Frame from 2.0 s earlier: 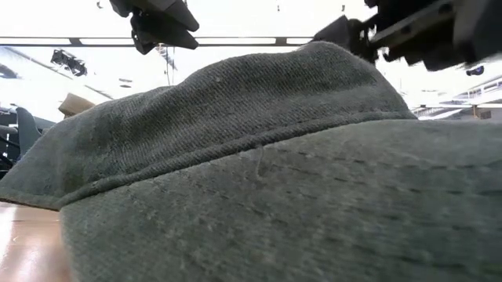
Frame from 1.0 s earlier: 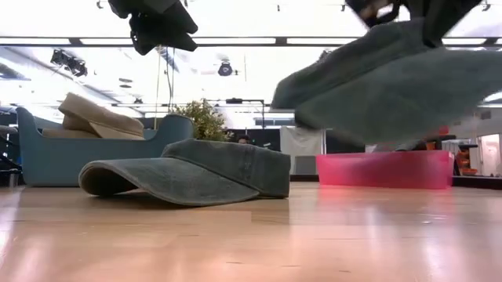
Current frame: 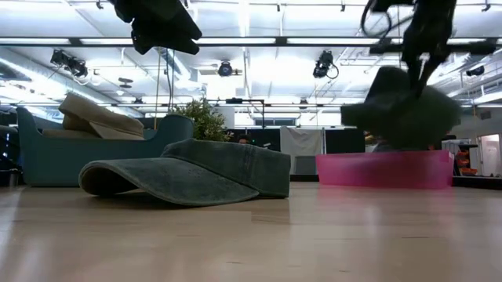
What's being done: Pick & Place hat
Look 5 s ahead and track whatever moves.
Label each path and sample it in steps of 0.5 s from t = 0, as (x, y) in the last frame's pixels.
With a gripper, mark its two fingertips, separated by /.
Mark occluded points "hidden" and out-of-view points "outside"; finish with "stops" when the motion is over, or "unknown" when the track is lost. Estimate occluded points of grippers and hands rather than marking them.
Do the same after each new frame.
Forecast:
dark green visor hat: (402, 110) (389, 135) (388, 138) (385, 141) (380, 146) stops
robot's right gripper: (416, 97)/(416, 97) (409, 140)/(406, 140) (407, 140)/(400, 137) (407, 137)/(395, 129) (403, 128)/(389, 119) (366, 61)/(358, 55) outside/(337, 11) (310, 43)/(289, 54) (236, 97)/(229, 100) (223, 158)/(221, 157) (227, 154)/(227, 154)

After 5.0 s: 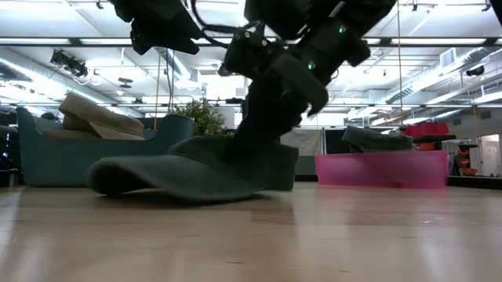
dark green visor hat: (380, 146) (380, 146) (380, 146) (381, 149) (381, 154) (381, 154) (381, 154) (381, 154) (384, 154) (387, 155) (389, 154)
dark green visor hat: (197, 169) (300, 97) (360, 96) (380, 125) (378, 144) (379, 143) (379, 142) (379, 143) (379, 145) (381, 143) (381, 141)
pink plastic bin: (381, 170) (381, 170) (381, 170) (381, 170) (381, 170) (381, 170) (381, 170) (381, 170) (384, 170) (389, 170) (391, 170)
robot's left gripper: (198, 51)/(200, 38) (198, 52)/(201, 39) (198, 52)/(201, 39) (199, 52)/(201, 39) (199, 52)/(203, 40) (199, 52)/(202, 40) (199, 52)/(202, 40) (199, 52)/(202, 40) (199, 52)/(203, 41) (198, 45)/(203, 33) (151, 15)/(154, 4)
robot's right gripper: (227, 154)/(227, 154) (309, 74)/(309, 74) (378, 65)/(378, 65) (377, 128)/(378, 127) (380, 149)/(381, 149) (375, 135)/(385, 134) (364, 100)/(375, 99) (382, 133)/(385, 131) (396, 166)/(396, 166) (385, 113)/(386, 113) (368, 42)/(368, 43)

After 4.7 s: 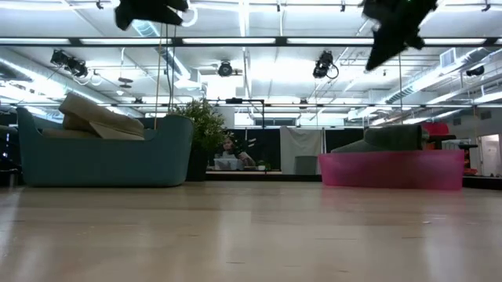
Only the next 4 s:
robot's left gripper: (185, 24)/(190, 12) (137, 32)/(140, 23) (147, 43)/(147, 35) (133, 68)/(132, 63) (130, 84)/(130, 80) stops
robot's right gripper: (368, 70)/(368, 70) (373, 30)/(373, 31) (404, 25)/(403, 26) (409, 58)/(409, 58) (408, 63)/(408, 64) (407, 57)/(407, 58) stops

